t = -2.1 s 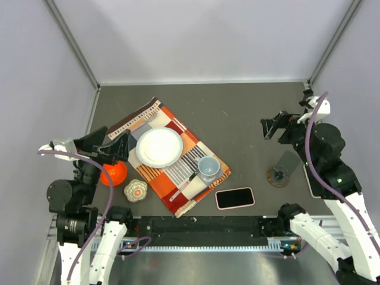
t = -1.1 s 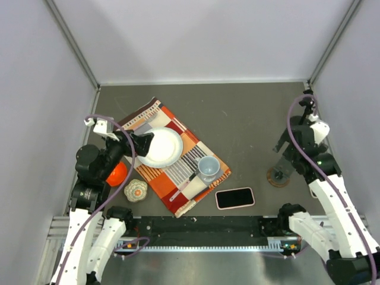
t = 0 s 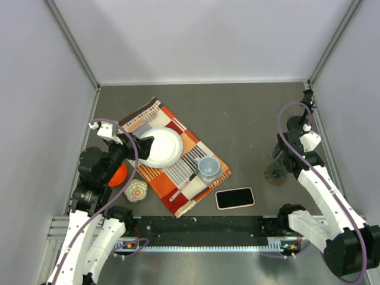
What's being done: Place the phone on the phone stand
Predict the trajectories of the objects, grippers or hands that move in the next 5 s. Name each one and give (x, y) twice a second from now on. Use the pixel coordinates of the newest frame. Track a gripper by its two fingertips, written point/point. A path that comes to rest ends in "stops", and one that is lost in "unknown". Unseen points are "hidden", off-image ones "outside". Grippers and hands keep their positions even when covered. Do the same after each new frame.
grey phone stand with round wooden base: (281, 167) (281, 167) (280, 167) (273, 158) (238, 125) (226, 121) stops
robot's left gripper: (133, 133)/(153, 137) (134, 134)/(153, 138) (135, 135)/(154, 139) (136, 135)/(155, 139) (151, 135)/(167, 137) (164, 111)/(177, 111) (163, 114)/(176, 117) (163, 115)/(177, 118) (163, 116)/(177, 120) stops
robot's right gripper: (279, 155)/(298, 169) (284, 152)/(300, 168) (283, 151)/(299, 167) (283, 147)/(293, 156) (235, 115)/(248, 114) (220, 111)/(231, 108) (220, 115)/(231, 111) (221, 112)/(234, 110) (224, 119)/(243, 114) (232, 170)/(240, 149) (240, 198)/(233, 176)

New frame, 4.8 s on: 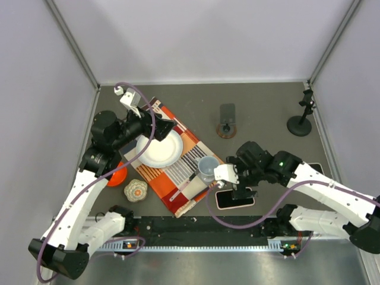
phone in pink case: (235, 198) (235, 198) (235, 198) (235, 198) (235, 198) (235, 198) (235, 199) (236, 197) (237, 192) (239, 178) (239, 158)
robot's left gripper: (162, 115)/(176, 122) (162, 115)/(176, 121) (163, 116)/(177, 122) (164, 116)/(178, 122) (164, 116)/(178, 122) (164, 116)/(178, 123) (165, 117)/(179, 123) (165, 118)/(179, 124) (166, 118)/(180, 124) (173, 121)/(186, 128) (201, 143)/(209, 153)
robot's right gripper: (241, 192)/(237, 169) (242, 204)/(234, 183) (238, 204)/(232, 184) (235, 208)/(229, 187) (235, 210)/(230, 190) (235, 210)/(230, 190) (234, 206)/(231, 192) (234, 206)/(231, 191) (235, 200)/(231, 185) (236, 186)/(235, 171) (239, 166)/(237, 151)

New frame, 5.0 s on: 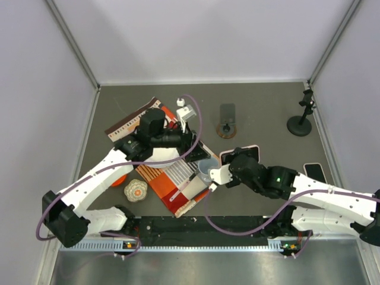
phone in pink case: (239, 157) (231, 155) (224, 155) (217, 150) (186, 127) (175, 120) (173, 117) (174, 119) (178, 118) (206, 111) (227, 108)
robot's left gripper: (203, 145)/(210, 156) (207, 153)/(213, 161) (210, 159)/(214, 163) (208, 156)/(209, 157) (175, 137)/(176, 138) (166, 130)/(167, 131) (166, 130)/(168, 130) (168, 131)/(170, 132) (169, 131)/(171, 132) (158, 123)/(177, 131) (160, 125)/(178, 132)
robot's right gripper: (238, 165)/(237, 149) (229, 164)/(225, 149) (221, 163)/(217, 149) (220, 165)/(217, 145) (227, 141)/(249, 129) (173, 121)/(188, 117) (163, 117)/(179, 116) (168, 111)/(186, 111) (173, 111)/(182, 112) (201, 105)/(216, 102) (220, 102)/(235, 98)

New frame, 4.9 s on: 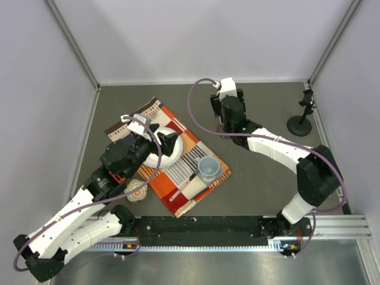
black clamp stand with round base: (302, 116) (302, 116) (302, 116) (302, 116) (302, 116) (302, 116) hidden (302, 116) (302, 116) (298, 117) (277, 141)
robot's left gripper: (160, 125)/(178, 132) (160, 124)/(178, 132) (161, 125)/(179, 133) (162, 125)/(179, 133) (162, 125)/(179, 133) (163, 126)/(180, 134) (165, 126)/(181, 135) (168, 127)/(184, 136) (169, 127)/(185, 137) (170, 127)/(185, 136) (178, 129)/(191, 140)
robot's right gripper: (220, 102)/(235, 98) (221, 103)/(236, 100) (223, 99)/(237, 98) (223, 101)/(237, 100) (222, 102)/(237, 101) (221, 105)/(242, 102) (292, 93)/(315, 103) (313, 93)/(327, 104) (307, 98)/(314, 103) (300, 99)/(303, 101) (283, 123)/(287, 123)

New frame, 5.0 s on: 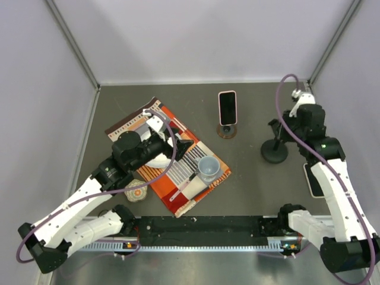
black clamp stand with round base: (275, 144) (247, 170) (243, 176) stops
robot's left gripper: (180, 130)/(193, 141) (199, 142)/(207, 154) (228, 157)/(234, 168) (237, 163)/(242, 170) (239, 162)/(244, 170) (228, 151)/(238, 167) (203, 139)/(215, 159) (203, 147)/(215, 165) (205, 151)/(218, 171) (206, 154)/(219, 174) (206, 154)/(219, 174)
robot's right gripper: (278, 128)/(282, 129) (252, 159)/(254, 157) (247, 167)/(249, 165) (247, 167)/(249, 165) (244, 168)/(255, 158) (267, 133)/(293, 129) (287, 137)/(311, 139) (305, 150)/(327, 155) (305, 159)/(322, 167) (304, 162)/(322, 167) (303, 166)/(323, 167)

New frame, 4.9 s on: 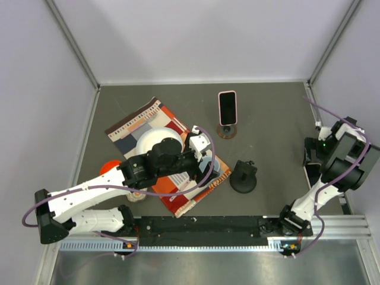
phone in cream case: (317, 180) (317, 180) (314, 176) (287, 154) (282, 143) (278, 143) stops
robot's left gripper: (206, 154)/(219, 174) (206, 154)/(219, 174) (206, 154)/(219, 174) (206, 153)/(218, 173) (204, 152)/(218, 171) (210, 146)/(224, 165) (213, 141)/(227, 159) (208, 146)/(222, 164) stops
robot's right gripper: (304, 165)/(323, 167) (304, 170)/(322, 170) (302, 167)/(316, 166) (278, 145)/(292, 144) (276, 130)/(290, 130) (270, 132)/(284, 133) (266, 135)/(284, 136) (266, 147)/(286, 146) (265, 148)/(285, 147) (271, 147)/(279, 147) (274, 139)/(277, 139)

